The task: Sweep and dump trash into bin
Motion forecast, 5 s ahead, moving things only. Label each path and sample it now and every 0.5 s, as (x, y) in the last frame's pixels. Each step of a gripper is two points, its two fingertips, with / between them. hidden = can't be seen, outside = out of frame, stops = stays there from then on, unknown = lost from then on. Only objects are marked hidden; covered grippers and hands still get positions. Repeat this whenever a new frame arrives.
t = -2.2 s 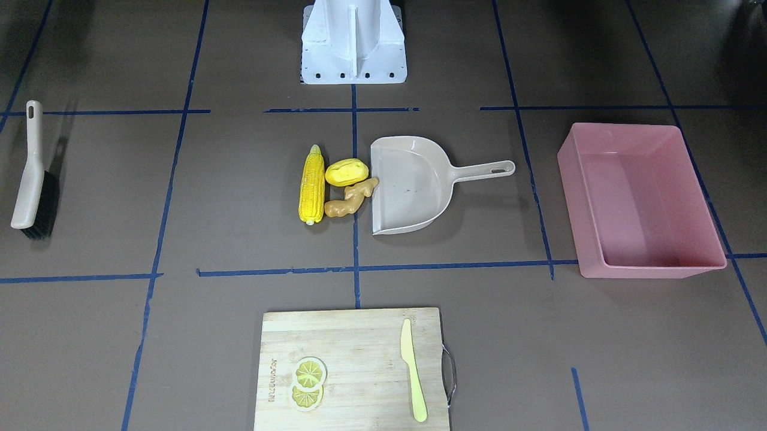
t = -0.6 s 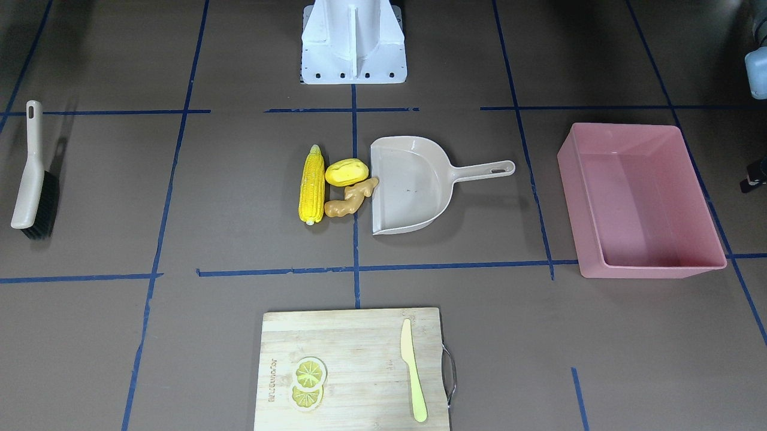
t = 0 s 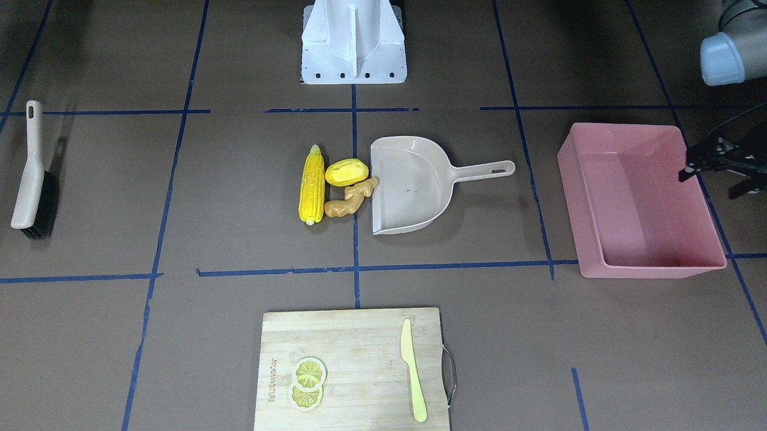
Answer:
robot's left gripper: (731, 195)/(684, 180) (591, 194)/(552, 163) (508, 191)/(490, 152) (487, 189)/(479, 150) (469, 190)/(465, 156) (467, 184)/(466, 170) (467, 184)/(465, 171) (469, 188)/(467, 176) stops
robot's right gripper: outside outside (1, 160)/outside (11, 159)/outside (12, 160)/outside (12, 160)/outside (27, 158)/outside (41, 137)/outside (54, 131)/(13, 137) (62, 129)/(26, 134) (63, 131)/(38, 135)

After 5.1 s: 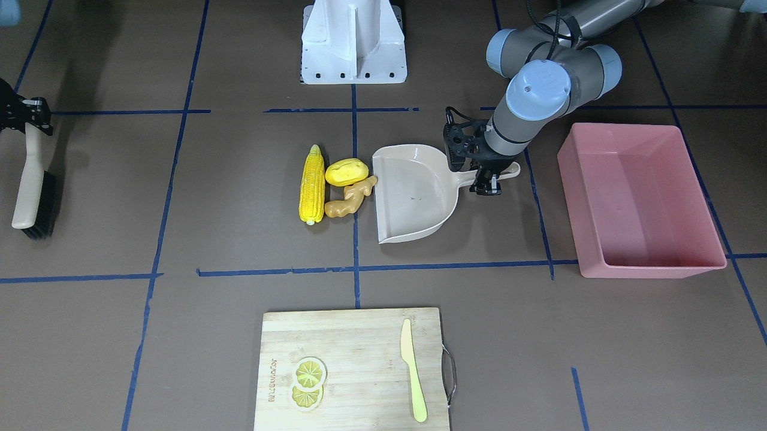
white hand brush: (34, 180) (65, 181) (132, 177) (203, 172) (255, 168) (268, 165) (282, 162) (292, 163) (292, 163) (252, 162) (185, 163)
white dustpan: (424, 192) (423, 192) (422, 189) (420, 186) (414, 183) (397, 179) (379, 176) (356, 182) (342, 187) (350, 194) (372, 202)
yellow corn cob: (312, 186) (312, 186) (312, 186) (312, 186) (311, 186) (308, 187) (306, 189) (316, 195) (320, 200) (334, 205) (358, 211)
yellow oval potato: (346, 172) (346, 172) (346, 172) (346, 172) (344, 171) (337, 165) (330, 160) (341, 163) (341, 168) (350, 173) (373, 179)
ginger root: (351, 199) (351, 199) (351, 199) (351, 199) (349, 198) (344, 196) (338, 194) (348, 200) (348, 205) (361, 210) (390, 218)
robot's left gripper: (473, 190)/(470, 177) (472, 190)/(470, 177) (470, 189)/(468, 176) (472, 185)/(470, 172) (465, 180)/(462, 167) (457, 177)/(454, 165) (431, 168)/(428, 155) (402, 172)/(398, 160) (388, 183)/(384, 171) (383, 185)/(379, 172) (399, 189)/(394, 176)
robot's right gripper: (62, 132)/(40, 136) (78, 135)/(67, 137) (148, 126)/(138, 129) (221, 113)/(211, 115) (270, 101)/(259, 103) (279, 98)/(269, 99) (290, 100)/(279, 102) (305, 105)/(294, 107) (311, 101)/(300, 104) (290, 95)/(279, 97) (243, 91)/(231, 92)

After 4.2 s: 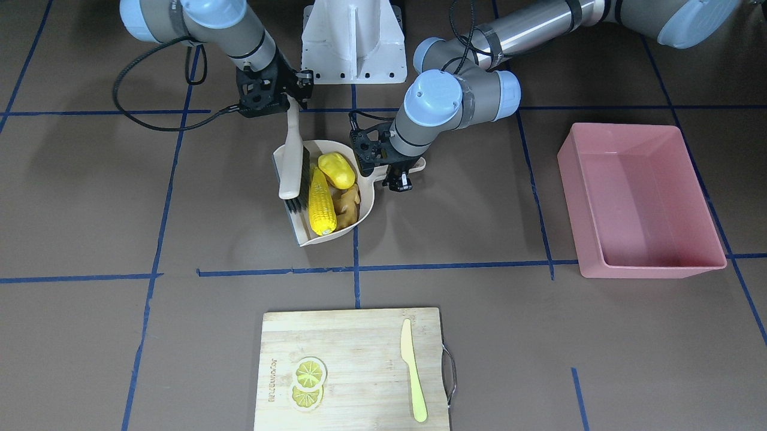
white hand brush: (290, 162) (223, 163) (156, 164) (96, 166) (39, 170) (9, 172) stops
white dustpan: (338, 189) (360, 198) (382, 206) (479, 208) (602, 206) (687, 208) (720, 208) (730, 203) (741, 198) (672, 191) (587, 183)
yellow corn cob: (320, 201) (345, 208) (369, 214) (465, 212) (586, 207) (669, 206) (684, 202) (645, 188) (606, 175) stops
yellow oval potato: (337, 170) (360, 176) (383, 182) (477, 184) (596, 185) (682, 187) (702, 186) (666, 178) (630, 170) (628, 172) (632, 177)
ginger root: (345, 206) (374, 214) (403, 222) (503, 224) (627, 224) (713, 224) (724, 224) (673, 222) (623, 221) (614, 221) (613, 222)
robot's left gripper: (385, 184)/(381, 171) (384, 187)/(379, 174) (425, 193)/(419, 180) (519, 204)/(510, 190) (660, 211)/(650, 197) (765, 207)/(753, 193) outside outside outside outside (689, 181)/(681, 167)
robot's right gripper: (307, 98)/(296, 100) (274, 91)/(263, 93) (207, 97)/(195, 97) (120, 110)/(106, 111) (59, 115)/(45, 116) (48, 122)/(35, 123) stops

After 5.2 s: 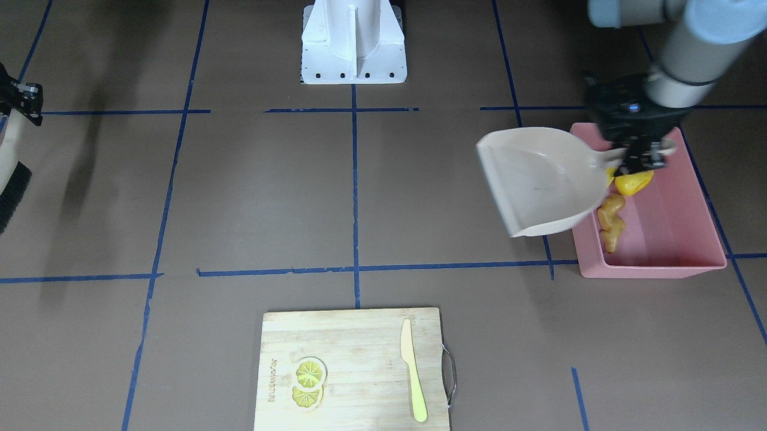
white hand brush: (7, 174) (7, 175) (7, 176) (7, 177) (7, 177) (6, 178) (6, 179) (7, 188) (10, 189) (20, 181) (33, 175)
white dustpan: (552, 180) (481, 165) (430, 158) (421, 165) (415, 170) (411, 171) stops
robot's left gripper: (613, 175)/(607, 161) (516, 149)/(512, 136) (482, 160)/(480, 147) (473, 167)/(470, 155) (463, 167)/(461, 155) (457, 170)/(455, 157) (473, 185)/(467, 150) (550, 198)/(529, 162) (637, 200)/(596, 169) (647, 199)/(604, 169) (648, 198)/(604, 168)
robot's right gripper: (48, 125)/(34, 125) (49, 126)/(35, 126) (51, 128)/(38, 128) (54, 131)/(41, 131) (54, 131)/(41, 131) (54, 131)/(41, 132) (53, 132)/(40, 132) (52, 144)/(40, 144) (52, 137)/(41, 138) (57, 127)/(47, 128) (64, 123)/(54, 125)

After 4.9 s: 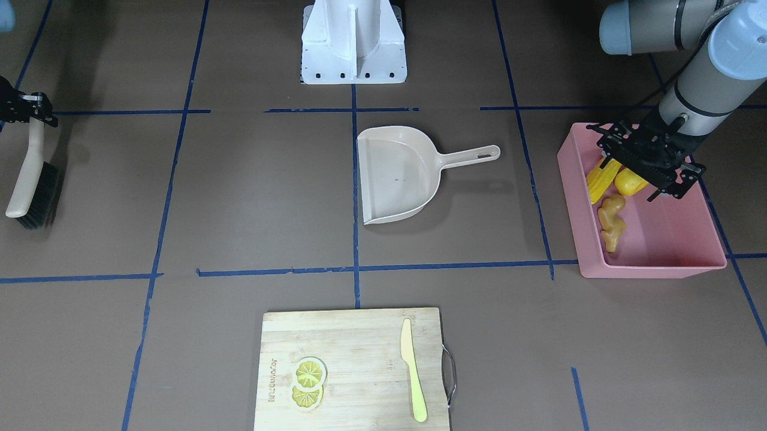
robot's left gripper: (648, 198)/(605, 168) (647, 197)/(604, 167) (647, 197)/(604, 167) (693, 196)/(644, 168) outside/(755, 162) outside outside outside outside stops
robot's right gripper: (63, 124)/(53, 126) (66, 121)/(54, 124) (72, 117)/(35, 126) (33, 124)/outside outside outside outside outside outside outside outside

